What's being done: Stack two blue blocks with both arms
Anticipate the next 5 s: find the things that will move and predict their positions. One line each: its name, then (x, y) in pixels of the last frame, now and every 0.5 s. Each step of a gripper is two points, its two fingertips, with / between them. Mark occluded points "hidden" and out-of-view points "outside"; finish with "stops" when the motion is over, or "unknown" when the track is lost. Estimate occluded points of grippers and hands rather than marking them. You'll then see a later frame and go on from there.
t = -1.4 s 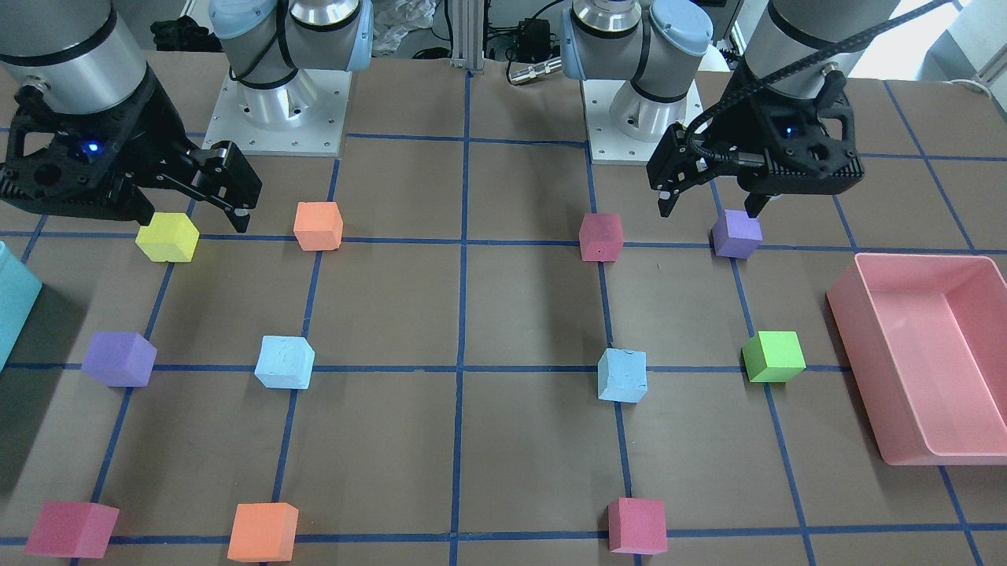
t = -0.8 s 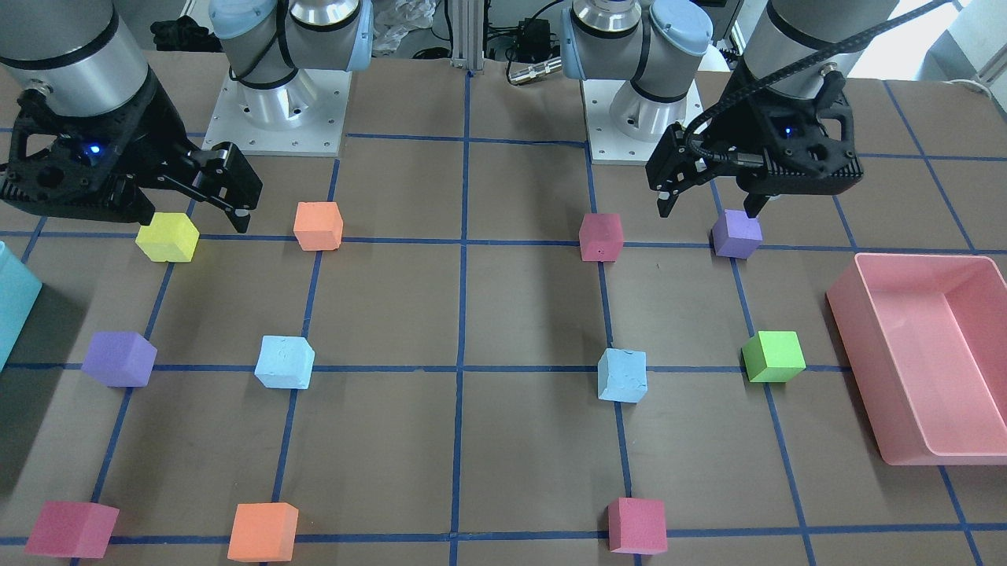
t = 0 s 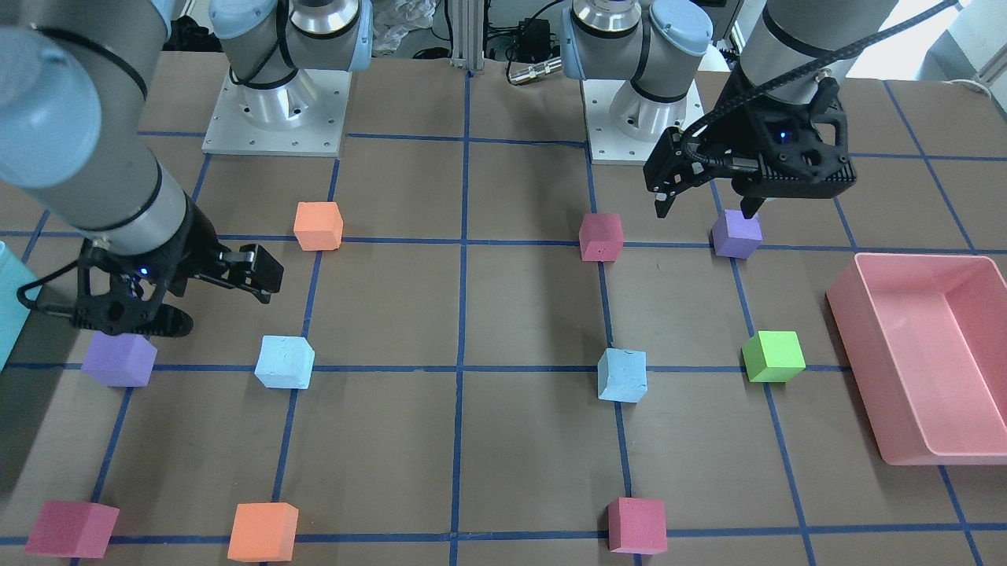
light blue block: (285, 362) (285, 362) (285, 362) (289, 366) (303, 380) (317, 395) (372, 417) (438, 438) (449, 443) stops
light blue block: (622, 374) (622, 374) (622, 374) (622, 374) (622, 374) (622, 374) (622, 374) (623, 378) (631, 395) (624, 408) (609, 418)
robot's left gripper: (738, 215)/(661, 214) (716, 250)/(644, 250) (693, 340)/(627, 341) (672, 365)/(612, 366) (660, 375)/(603, 376) (654, 378)/(599, 379) (651, 378)/(598, 379) (637, 380)/(604, 381) (642, 392)/(608, 392) (654, 409)/(617, 410) (609, 420)/(569, 422)
robot's right gripper: (266, 296)/(188, 289) (295, 348)/(228, 343) (307, 357)/(245, 353) (315, 358)/(257, 354) (304, 371)/(270, 368) (320, 396)/(283, 391) (422, 424)/(386, 419) (463, 440)/(428, 435) (471, 443)/(436, 439) (482, 442)/(422, 435) (434, 420)/(364, 412)

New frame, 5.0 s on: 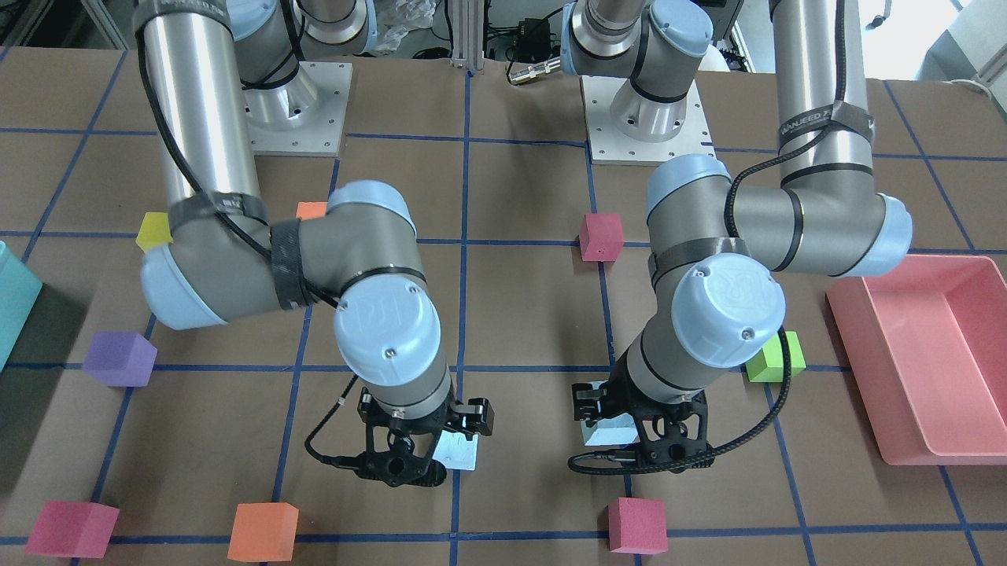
light blue block: (609, 418) (514, 423) (473, 426) (462, 427) (451, 429) stops
robot's left gripper: (609, 420)/(569, 422) (540, 417)/(500, 418) (493, 423)/(454, 423) (474, 428)/(435, 427) (472, 433)/(432, 433) (485, 434)/(418, 432) (581, 411)/(505, 408) (682, 301)/(603, 296) (687, 214)/(613, 211) (714, 220)/(639, 219) (726, 225)/(647, 225)
robot's right gripper: (434, 420)/(364, 412) (323, 351)/(247, 344) (267, 304)/(193, 297) (263, 271)/(187, 263) (263, 257)/(187, 250) (267, 236)/(191, 229) (268, 232)/(192, 225) (261, 226)/(184, 219) stops

